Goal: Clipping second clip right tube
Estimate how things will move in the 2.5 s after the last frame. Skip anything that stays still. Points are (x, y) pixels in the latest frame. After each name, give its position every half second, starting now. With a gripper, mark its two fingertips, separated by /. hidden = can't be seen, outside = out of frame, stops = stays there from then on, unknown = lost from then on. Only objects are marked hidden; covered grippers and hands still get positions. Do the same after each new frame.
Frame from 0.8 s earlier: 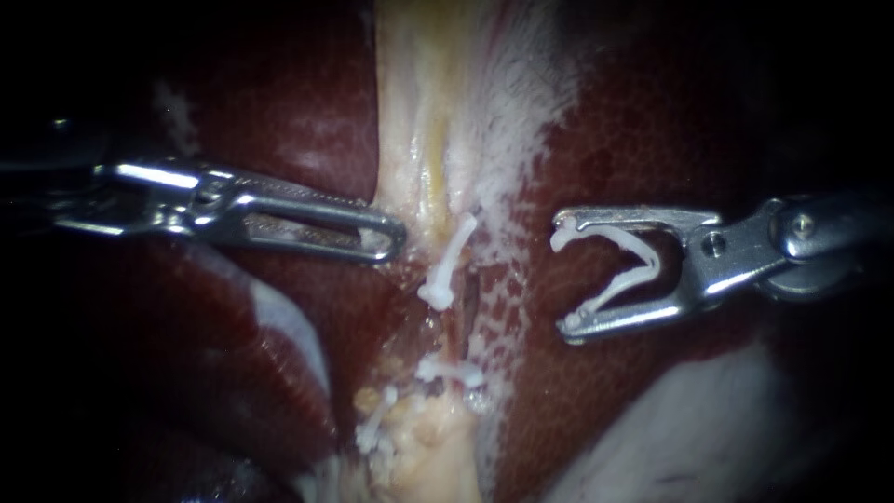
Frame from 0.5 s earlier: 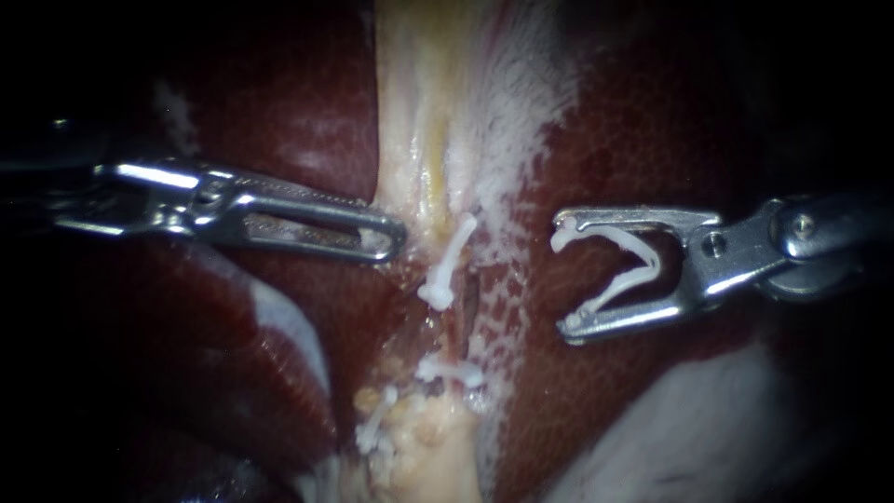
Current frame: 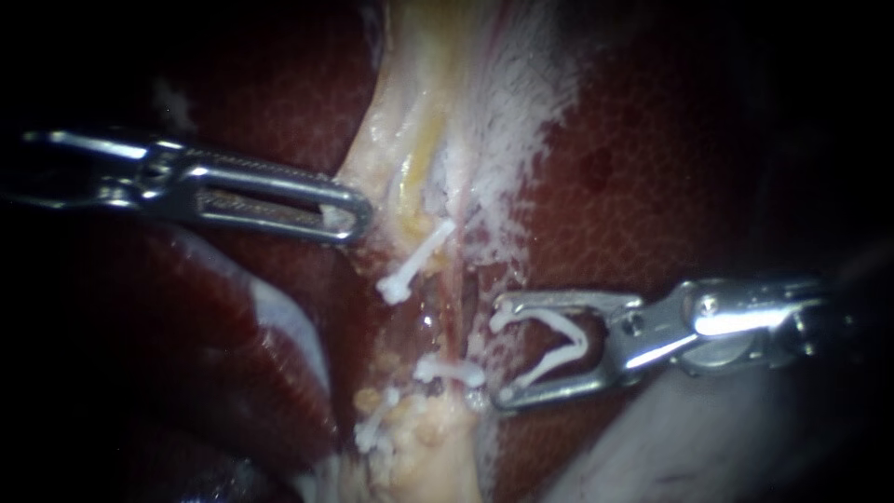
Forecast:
white surgical clip: (539, 348) (494, 358) (450, 369) (437, 376) (444, 373) (449, 365)
closed white surgical clip: (415, 263) (396, 265) (378, 267) stops
pale gallbladder tissue: (418, 131) (407, 134) (397, 137) stops
left gripper: (372, 214)/(366, 226) (349, 207)/(343, 221) (326, 200)/(319, 215) (318, 197)/(311, 212) stops
right gripper: (497, 302)/(499, 401) (458, 316)/(449, 407) (418, 331)/(400, 414) (406, 344)/(386, 424) (405, 358)/(394, 406) (404, 361)/(398, 383)

